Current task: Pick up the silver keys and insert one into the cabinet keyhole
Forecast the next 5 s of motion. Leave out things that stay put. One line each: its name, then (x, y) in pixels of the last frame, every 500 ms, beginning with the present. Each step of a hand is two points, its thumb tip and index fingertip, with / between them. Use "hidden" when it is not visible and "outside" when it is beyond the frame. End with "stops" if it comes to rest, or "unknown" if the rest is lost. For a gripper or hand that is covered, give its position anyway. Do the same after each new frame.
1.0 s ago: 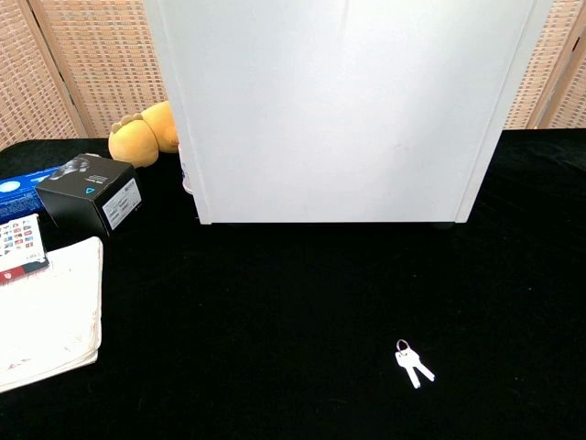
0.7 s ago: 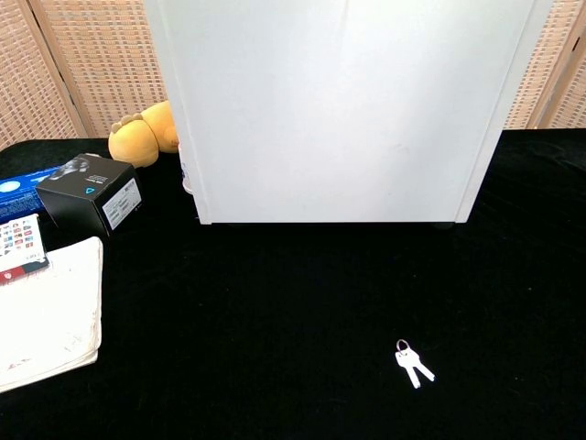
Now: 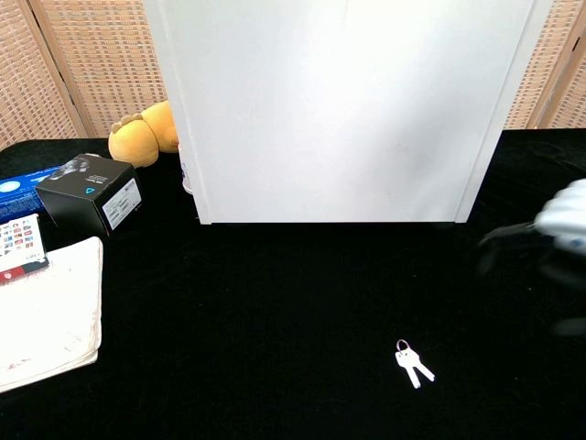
silver keys on a ring: (412, 363) (412, 363) (412, 363) (412, 363) (412, 363) (414, 364) (412, 365) (407, 354) (384, 267) (368, 143) (351, 12)
silver robot hand with black fingers: (554, 329)/(482, 271) (408, 350)/(371, 331) (396, 357)/(371, 345) (407, 355)/(389, 348) (407, 359)/(396, 353) (410, 354)/(401, 350) (410, 349)/(404, 346) (407, 337)/(400, 335) (392, 254)/(385, 252) (381, 148)/(374, 146) outside

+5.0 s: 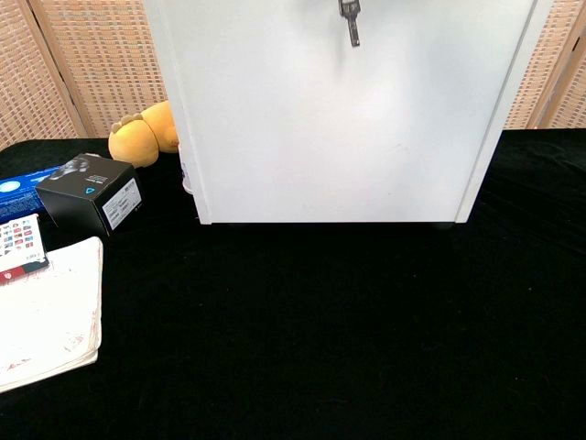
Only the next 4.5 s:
silver keys on a ring: (351, 12) (350, 0) (335, 0) (343, 1) (354, 1) (357, 0) (353, 15) (349, 18) stops

